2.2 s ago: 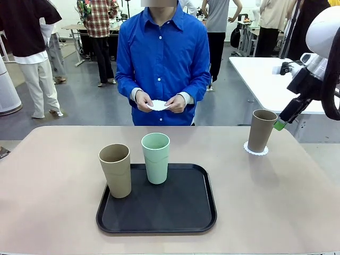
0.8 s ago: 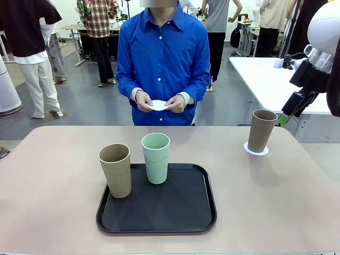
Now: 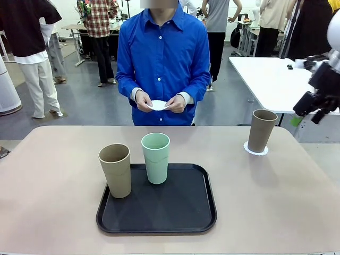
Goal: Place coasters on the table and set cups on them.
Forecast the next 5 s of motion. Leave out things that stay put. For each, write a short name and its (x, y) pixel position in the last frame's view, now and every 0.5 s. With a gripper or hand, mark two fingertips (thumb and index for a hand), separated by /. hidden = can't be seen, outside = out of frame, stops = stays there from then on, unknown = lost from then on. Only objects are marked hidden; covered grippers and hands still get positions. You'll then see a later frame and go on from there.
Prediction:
white paper coaster: (158, 105) (158, 105) (158, 105) (159, 105) (159, 106) (160, 106) (163, 116) (164, 135) (163, 143) (162, 146) (162, 146)
white paper coaster: (158, 106) (158, 106) (158, 106) (158, 106) (158, 106) (159, 106) (159, 103) (159, 99) (157, 100) (153, 105) (149, 107)
hand on the left: (152, 105)/(152, 110) (152, 105)/(152, 110) (152, 106)/(152, 110) (152, 106)/(152, 110) (152, 106)/(152, 110) (153, 106)/(155, 110) (153, 103)/(159, 107) (153, 98)/(160, 102) (151, 98)/(158, 103) (147, 103)/(153, 107) (143, 105)/(148, 109)
hand on the right: (165, 105)/(165, 109) (165, 105)/(165, 109) (165, 105)/(165, 109) (166, 105)/(165, 110) (166, 106)/(164, 110) (169, 104)/(164, 109) (171, 114)/(168, 118) (170, 128)/(173, 134) (170, 124)/(172, 134) (164, 109)/(161, 114) (154, 106)/(150, 109)
robot's right gripper: (315, 123)/(294, 124) (332, 133)/(307, 131) outside/(331, 113) outside outside stops

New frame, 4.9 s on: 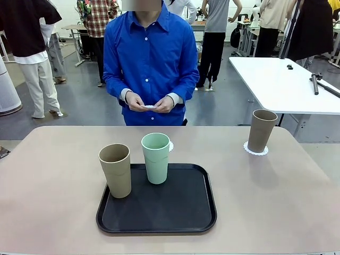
white paper coaster: (149, 107) (149, 107) (155, 107) (160, 107) (164, 107) (163, 106) (162, 105) (161, 101) (159, 96) stops
hand on the left: (143, 105)/(148, 109) (143, 105)/(148, 109) (149, 106)/(152, 110) (153, 106)/(155, 110) (157, 106)/(159, 109) (156, 105)/(158, 109) (155, 104)/(158, 108) (154, 99)/(158, 103) (152, 94)/(157, 98) stops
hand on the right: (155, 106)/(150, 109) (154, 106)/(150, 109) (160, 106)/(156, 110) (166, 106)/(162, 110) (171, 106)/(167, 109) (170, 105)/(167, 109) (169, 105)/(166, 108) (178, 114)/(178, 119) (193, 127)/(197, 134) stops
robot's right gripper: outside outside outside (332, 113)/(333, 98) (277, 100)/(270, 100) (232, 111)/(223, 121) (227, 117)/(218, 128) (227, 115)/(218, 125) (206, 114)/(204, 126) (188, 129)/(194, 146) (184, 147)/(188, 164)

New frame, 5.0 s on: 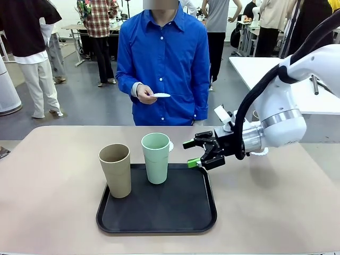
light green cup: (156, 158) (156, 158) (156, 158) (156, 158) (156, 158) (156, 158) (156, 158) (156, 158) (156, 157) (155, 157) (154, 141)
robot's right gripper: (184, 147)/(188, 164) (182, 151)/(185, 167) (182, 150)/(184, 166) (176, 153)/(177, 168) (167, 159)/(168, 174) (165, 158)/(166, 173) (164, 158)/(165, 173) (158, 160)/(159, 175) (154, 159)/(155, 174) (151, 165)/(151, 169) (150, 155)/(151, 167)

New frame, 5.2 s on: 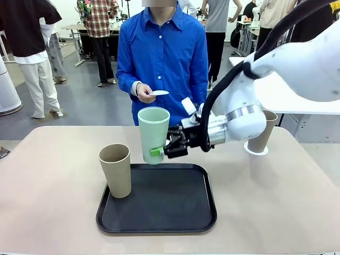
light green cup: (154, 134) (154, 119) (157, 112) (162, 104) (156, 102) (156, 102) (156, 105) (158, 111) (160, 117) (161, 123) (160, 126)
robot's right gripper: (150, 143)/(151, 155) (149, 120)/(149, 132) (152, 121)/(152, 133) (161, 110)/(159, 118) (155, 109)/(153, 116) (155, 109)/(153, 116) (156, 115)/(156, 123) (159, 117)/(163, 125) (158, 122)/(161, 130) (158, 128)/(162, 136) (157, 131)/(160, 138)

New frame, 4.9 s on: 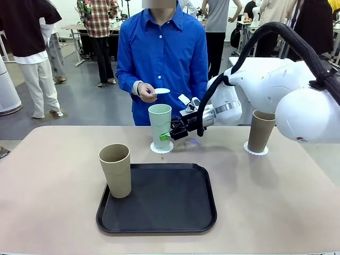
robot's right gripper: (157, 130)/(161, 138) (157, 131)/(160, 139) (157, 132)/(160, 140) (159, 132)/(163, 141) (159, 132)/(163, 141) (159, 133)/(165, 141) (161, 132)/(166, 139) (165, 130)/(170, 137) (169, 126)/(174, 134) (180, 112)/(181, 119) (197, 113)/(190, 119)

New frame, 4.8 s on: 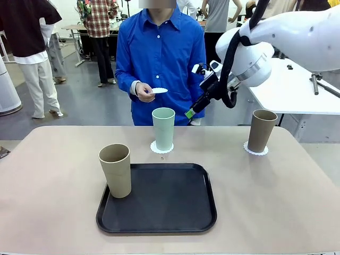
robot's right gripper: (190, 110)/(187, 116) (209, 115)/(198, 121) (216, 113)/(203, 120) (216, 113)/(203, 120) (216, 113)/(203, 120) (221, 112)/(207, 118) (281, 118)/(259, 120) (318, 125)/(292, 124) (315, 126)/(290, 124) (327, 139)/(310, 121) (322, 141)/(320, 118)

